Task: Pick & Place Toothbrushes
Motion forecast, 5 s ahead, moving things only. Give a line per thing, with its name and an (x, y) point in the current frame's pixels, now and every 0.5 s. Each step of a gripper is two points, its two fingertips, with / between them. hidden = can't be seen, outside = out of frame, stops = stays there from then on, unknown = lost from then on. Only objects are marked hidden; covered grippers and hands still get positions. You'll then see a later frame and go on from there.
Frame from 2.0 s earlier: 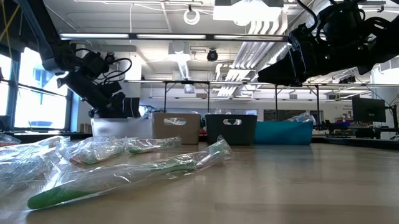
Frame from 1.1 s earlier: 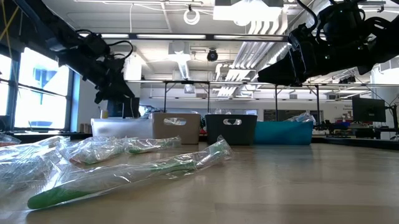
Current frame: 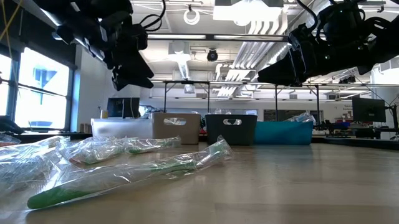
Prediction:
wrapped pink toothbrush: (5, 142) (5, 142) (5, 142) (5, 142) (5, 142) (6, 142) (7, 142) (7, 142) (9, 139) (22, 116) (59, 65)
robot's left gripper: (152, 86)/(153, 77) (144, 84)/(147, 71) (61, 112)/(74, 101) outside outside outside outside outside outside (5, 121)/(7, 120) (77, 69)/(78, 66)

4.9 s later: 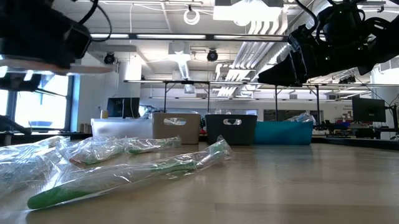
wrapped pink toothbrush: (50, 67) (112, 55) (152, 55) (171, 67) (186, 71) (196, 56) (204, 53) (210, 56) (214, 55) (218, 54) (220, 54)
robot's left gripper: (64, 74)/(66, 71) (137, 53)/(137, 51) (165, 47)/(165, 45) (172, 58)/(173, 57) (191, 65)/(192, 64) (199, 49)/(199, 48) (209, 48)/(210, 47) (215, 50)/(215, 49) (215, 47)/(216, 45) (219, 45)/(219, 44) (223, 48)/(224, 47)
robot's right gripper: (258, 77)/(258, 81) (258, 77)/(258, 81) (259, 77)/(258, 81) (258, 74)/(257, 78) (257, 72)/(257, 77) (256, 52)/(253, 61) (233, 55)/(231, 64) (217, 56)/(215, 66) (217, 50)/(214, 60) (216, 51)/(214, 61) (216, 55)/(215, 62)

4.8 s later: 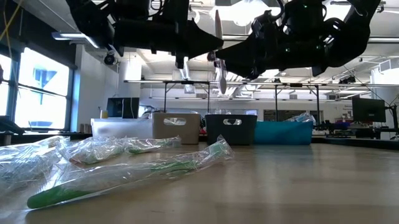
wrapped pink toothbrush: (220, 54) (220, 56) (219, 57) (219, 58) (219, 57) (219, 57) (219, 58) (220, 62) (221, 65) (227, 73) (235, 87)
robot's left gripper: (224, 44)/(224, 43) (223, 48)/(224, 47) (223, 49)/(224, 47) (223, 50)/(223, 49) (223, 51)/(224, 49) (221, 55)/(224, 49) (220, 59)/(223, 53) (211, 65)/(214, 60) (185, 62)/(187, 59) (170, 64)/(171, 61) (168, 68)/(169, 65)
robot's right gripper: (216, 54)/(215, 63) (216, 56)/(215, 60) (215, 57)/(215, 59) (215, 59)/(215, 59) (215, 59)/(215, 60) (215, 59)/(215, 60) (215, 60)/(215, 61) (215, 64)/(215, 65) (216, 71)/(217, 72) (225, 67)/(226, 67) (235, 91)/(236, 91)

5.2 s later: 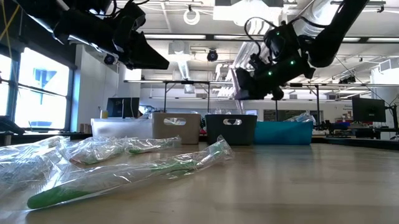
wrapped pink toothbrush: (237, 93) (236, 104) (233, 114) (232, 118) stops
robot's left gripper: (168, 67)/(170, 64) (168, 67)/(170, 64) (168, 68)/(169, 65) (168, 69)/(169, 66) (168, 68)/(169, 66) (168, 68)/(169, 65) (168, 67)/(169, 65) (166, 73)/(166, 71) (166, 73)/(167, 70) (166, 72)/(169, 66) (169, 83)/(173, 77)
robot's right gripper: (235, 98)/(236, 98) (234, 112)/(235, 113) (233, 110)/(240, 112) (229, 82)/(234, 85) (228, 85)/(229, 85) (222, 71)/(222, 71) (219, 59)/(219, 60) (235, 38)/(235, 39) (269, 34)/(269, 34) (273, 32)/(273, 32) (271, 46)/(271, 46)

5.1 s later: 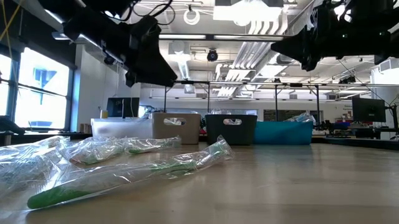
wrapped green toothbrush: (152, 146) (152, 146) (152, 146) (151, 146) (151, 146) (151, 146) (146, 146) (157, 128) (168, 61) (172, 49) (173, 78)
robot's left gripper: (173, 84)/(176, 79) (163, 109)/(170, 106) (174, 121)/(182, 117) (170, 138)/(178, 135) (167, 148)/(175, 146) (166, 149)/(175, 147) (169, 149)/(171, 148) (184, 127)/(185, 127) (184, 48)/(185, 47) (182, 38)/(183, 38) (183, 70)/(184, 70)
robot's right gripper: (271, 47)/(271, 47) (271, 51)/(271, 51) (270, 50)/(270, 50) (270, 50)/(270, 51) (270, 51)/(270, 51) (270, 51)/(270, 51) (271, 51)/(271, 52) (271, 54)/(271, 54) stops

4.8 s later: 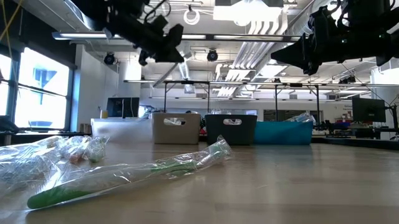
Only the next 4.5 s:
wrapped green toothbrush: (171, 70) (175, 91) (176, 108) (175, 115) (175, 118) stops
robot's left gripper: (183, 60)/(184, 59) (185, 84)/(185, 84) (185, 102)/(186, 101) (182, 107)/(183, 107) (181, 115)/(182, 115) (180, 116)/(183, 116) (179, 113)/(185, 112) (194, 95)/(198, 92) (184, 98)/(188, 92) (167, 112)/(171, 105)

